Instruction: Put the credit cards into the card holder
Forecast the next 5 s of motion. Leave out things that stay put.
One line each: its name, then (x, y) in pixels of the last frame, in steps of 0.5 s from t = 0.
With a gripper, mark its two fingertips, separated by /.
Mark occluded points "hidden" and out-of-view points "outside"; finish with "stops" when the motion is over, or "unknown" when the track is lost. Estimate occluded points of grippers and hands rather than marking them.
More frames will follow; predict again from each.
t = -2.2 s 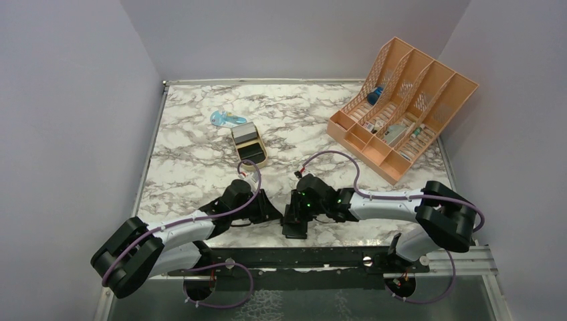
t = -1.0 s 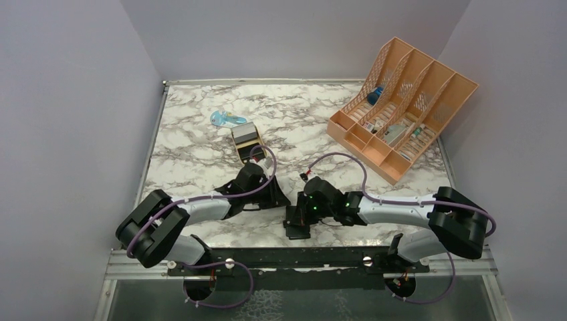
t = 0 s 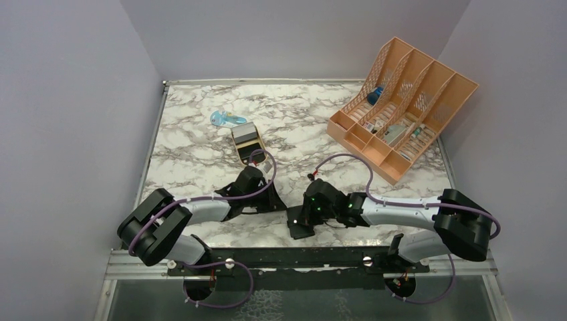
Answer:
robot's left gripper: (285, 208)/(286, 207) (285, 207)/(287, 207) (288, 206)/(291, 206) (289, 211)/(292, 211) (289, 211)/(292, 211) (289, 211)/(292, 211) (290, 211)/(293, 211) (290, 211)/(293, 211) (295, 208)/(297, 208) (299, 215)/(299, 215) (299, 216)/(299, 216)

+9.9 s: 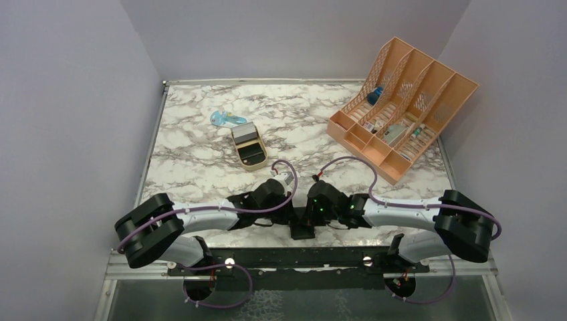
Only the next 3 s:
robot's left gripper: (298, 220)/(298, 220) (298, 221)/(299, 221) (298, 222)/(299, 222) (297, 227)/(298, 227) (296, 228)/(301, 229) (284, 187)/(306, 193) (270, 165)/(295, 173)
robot's right gripper: (301, 221)/(302, 221) (301, 221)/(302, 221) (301, 222)/(303, 222) (301, 222)/(304, 222) (304, 214)/(310, 214) (309, 195)/(331, 191) (351, 167)/(374, 169)

